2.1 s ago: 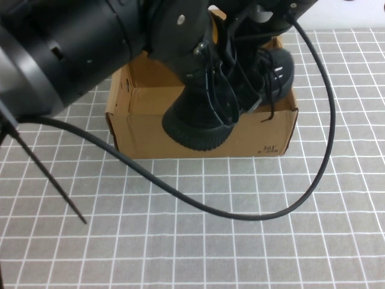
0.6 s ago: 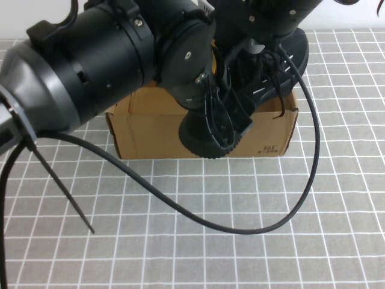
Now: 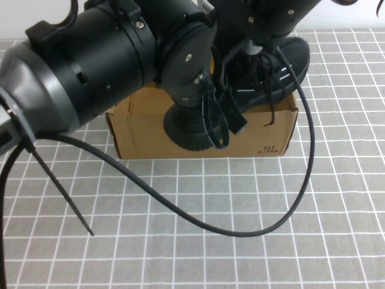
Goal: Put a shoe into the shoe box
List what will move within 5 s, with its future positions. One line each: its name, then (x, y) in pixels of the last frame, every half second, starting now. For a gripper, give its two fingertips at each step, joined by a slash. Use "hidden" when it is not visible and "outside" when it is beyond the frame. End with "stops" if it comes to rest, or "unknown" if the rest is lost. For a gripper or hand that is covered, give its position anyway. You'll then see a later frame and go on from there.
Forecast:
black sneaker: (238, 90) (223, 92) (216, 76) (210, 60) (207, 55) (205, 56) (202, 69) (198, 78) (197, 75) (206, 78) (205, 81)
robot's left gripper: (190, 111)/(193, 114) (173, 94)/(175, 96) (144, 71)/(146, 74) (139, 44)/(140, 47) (144, 29)/(145, 31) (150, 52)/(151, 54) (153, 65)/(154, 67) (153, 73)/(154, 74) (150, 72)/(151, 74) (159, 76)/(159, 78) (159, 75)/(160, 79)
robot's right gripper: (233, 58)/(236, 56) (245, 38)/(272, 21) outside outside (379, 49)/(379, 49) outside outside outside (383, 52)/(383, 52) (381, 52)/(381, 52) (379, 53)/(379, 53)

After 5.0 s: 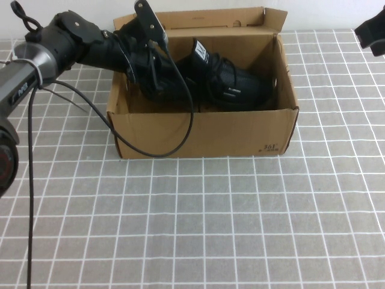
black sneaker: (205, 81) (203, 85) (202, 89) stops
robot's left gripper: (159, 75)/(160, 79) (153, 30)/(166, 51) outside outside outside outside outside outside outside stops
robot's right gripper: (379, 53)/(379, 53) (370, 55)/(371, 55) (371, 55)/(371, 55) (375, 40)/(375, 40) outside outside outside outside outside outside outside

